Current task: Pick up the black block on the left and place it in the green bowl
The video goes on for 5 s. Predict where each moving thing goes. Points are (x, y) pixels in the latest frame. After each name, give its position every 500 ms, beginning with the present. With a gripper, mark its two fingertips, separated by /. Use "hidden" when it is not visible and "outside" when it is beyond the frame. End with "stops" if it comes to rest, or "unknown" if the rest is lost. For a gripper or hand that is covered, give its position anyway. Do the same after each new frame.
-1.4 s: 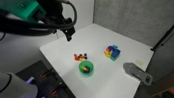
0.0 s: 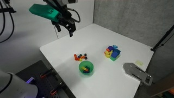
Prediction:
gripper: (71, 37)/(60, 32) (73, 41)/(64, 37) (76, 45)/(68, 42) (77, 47)/(69, 45) (83, 49)/(75, 47) (87, 50)/(80, 49) (88, 53)/(82, 51) (88, 54)/(82, 52) (88, 55)/(82, 53) (88, 55)/(82, 53) (87, 55)/(83, 54)

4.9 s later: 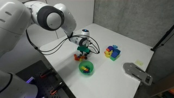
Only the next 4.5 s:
small black block: (85, 55) (86, 53) (87, 51) (87, 53) (87, 57) (86, 62) (87, 68) stops
gripper: (87, 55)/(83, 54) (87, 54)/(85, 54) (88, 51)/(86, 51) (90, 51)/(88, 51) (90, 56)/(88, 55) (88, 63)/(85, 62) (87, 66)/(83, 64) (90, 62)/(83, 59) (88, 54)/(81, 50) (85, 45)/(77, 41)

